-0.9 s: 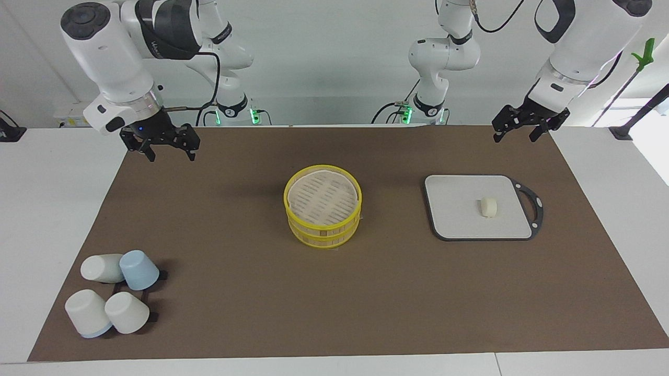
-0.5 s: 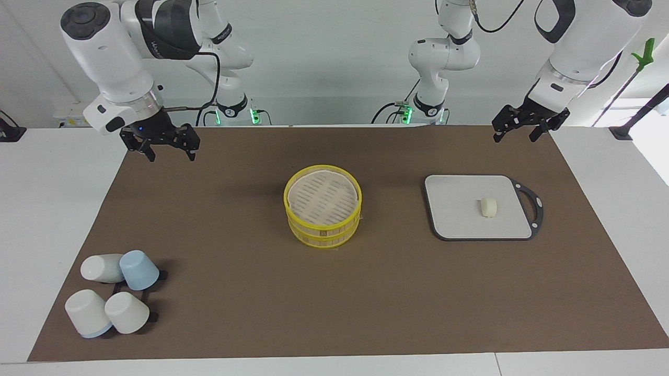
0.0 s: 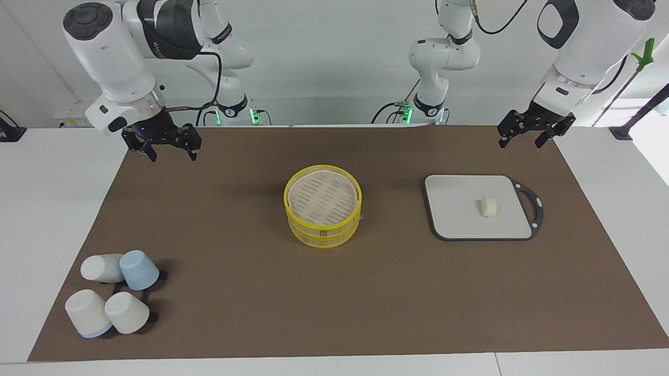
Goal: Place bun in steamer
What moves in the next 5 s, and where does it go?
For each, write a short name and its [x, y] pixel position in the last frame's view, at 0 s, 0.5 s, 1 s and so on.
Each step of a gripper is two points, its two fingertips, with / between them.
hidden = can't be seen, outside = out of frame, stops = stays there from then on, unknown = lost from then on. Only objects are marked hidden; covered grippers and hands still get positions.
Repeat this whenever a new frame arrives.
yellow-rimmed steamer lid: [323, 200] [323, 200] [323, 200] [323, 200] [323, 200] [318, 196] [270, 210] [177, 232] [149, 236] [148, 232] [207, 222]
small white bun: [488, 207] [488, 207] [488, 207] [488, 207] [490, 208] [513, 192] [503, 182] [395, 194] [342, 209] [332, 214] [332, 214]
robot's left gripper: [504, 146]/[537, 145] [494, 188]/[522, 188] [481, 202]/[509, 204] [478, 203]/[501, 206] [485, 206]/[493, 207] [507, 189]/[516, 189] [494, 176]/[504, 175] [372, 194]/[382, 192] [327, 212]/[336, 210] [319, 213]/[344, 208] [396, 186]/[426, 178]
robot's right gripper: [156, 159]/[193, 159] [219, 171]/[255, 171] [309, 182]/[342, 182] [338, 191]/[366, 193] [345, 196]/[364, 198] [353, 199]/[356, 199] [309, 210]/[313, 210] [215, 225]/[219, 225] [194, 227]/[197, 227] [195, 224]/[198, 224] [242, 219]/[246, 219]

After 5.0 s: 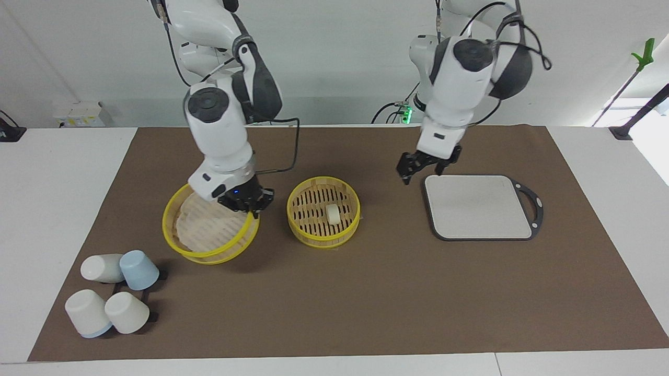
yellow-rimmed steamer lid: [211, 221] [270, 198] [311, 200] [315, 200] [320, 200] stops
robot's left gripper: [406, 183]/[436, 175] [492, 148]/[524, 145] [495, 134]/[528, 131] [496, 132]/[529, 129] [498, 130]/[530, 128] stops
robot's right gripper: [250, 217]/[253, 217] [318, 194]/[321, 194] [346, 203]/[349, 203] [353, 205]/[355, 206] [357, 204]/[360, 204] [358, 205]/[361, 205] [334, 201]/[360, 204] [236, 197]/[274, 197] [154, 193]/[194, 190] [147, 165]/[185, 163] [144, 160]/[182, 158]

